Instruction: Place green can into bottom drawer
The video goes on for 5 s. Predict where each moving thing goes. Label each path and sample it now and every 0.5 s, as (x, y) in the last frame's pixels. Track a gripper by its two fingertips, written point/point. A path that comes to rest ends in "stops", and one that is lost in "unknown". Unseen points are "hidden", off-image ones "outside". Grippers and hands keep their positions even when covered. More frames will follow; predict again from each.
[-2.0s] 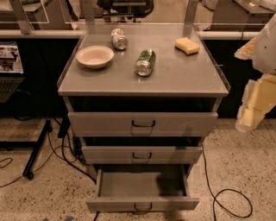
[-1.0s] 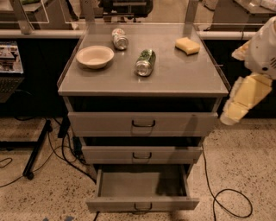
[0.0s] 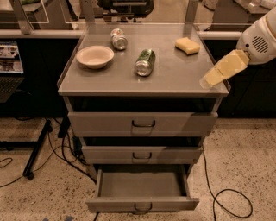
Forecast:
robot gripper with yellow fingers: (203, 85)/(241, 62) (199, 72)/(248, 66) (204, 50)/(253, 66) (205, 41)/(255, 59) (200, 37)/(247, 57) (190, 37)/(234, 58) (172, 35)/(213, 56) (161, 35)/(204, 54) (160, 38)/(201, 57) (149, 37)/(192, 55) (139, 35)/(181, 51)

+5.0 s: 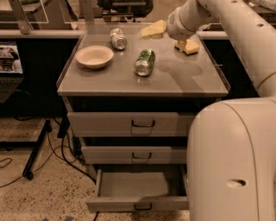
robot gripper with yellow fingers: (139, 35)/(181, 51) (133, 39)/(177, 52) (133, 44)/(178, 56) (135, 49)/(179, 61) (136, 50)/(180, 63) (133, 51)/(178, 63) (129, 51)/(174, 63) (126, 52)/(171, 65) (122, 52)/(165, 65) (130, 56)/(161, 64) (135, 60)/(155, 64)

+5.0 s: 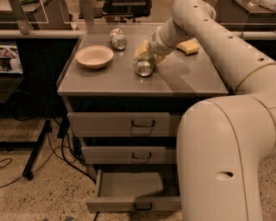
green can: (145, 63) (141, 64) (138, 65) (137, 67) (143, 68) (151, 85) (154, 92) (152, 99) (151, 120) (150, 141) (150, 152)
robot gripper with yellow fingers: (135, 60)/(155, 64) (132, 61)/(151, 66) (128, 62)/(148, 66) (126, 62)/(147, 66) (130, 60)/(153, 63) (137, 76)/(160, 80) (141, 83)/(163, 86) (139, 91)/(161, 94) (140, 110)/(160, 115) (140, 130)/(159, 137) (141, 141)/(159, 148)

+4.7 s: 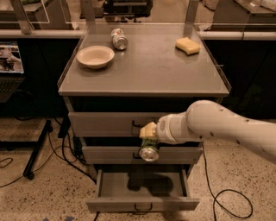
green can: (150, 148) (151, 154) (151, 160) (151, 164) (149, 163) (153, 168) (157, 172) (159, 176) (160, 179) (162, 188) (163, 192)
robot gripper with yellow fingers: (141, 137)/(159, 144) (142, 143)/(160, 151) (143, 149)/(160, 157) (143, 153)/(160, 162) (141, 152)/(157, 161) (145, 157)/(161, 166) (150, 162)/(165, 171) (153, 166)/(168, 176) (154, 169)/(168, 179) (157, 178)/(169, 189) (159, 182)/(169, 194)

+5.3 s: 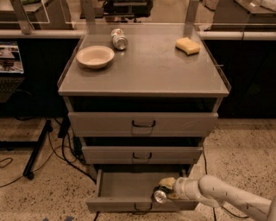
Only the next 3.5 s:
green can: (163, 193) (162, 191) (161, 189) (161, 187) (162, 185) (163, 182) (163, 181) (160, 173)
robot gripper with yellow fingers: (160, 184)/(169, 196) (158, 182)/(167, 194) (158, 180)/(166, 193) (159, 178)/(167, 191) (160, 176)/(168, 189) (162, 174)/(168, 188) (162, 173)/(169, 186) (163, 168)/(172, 192)

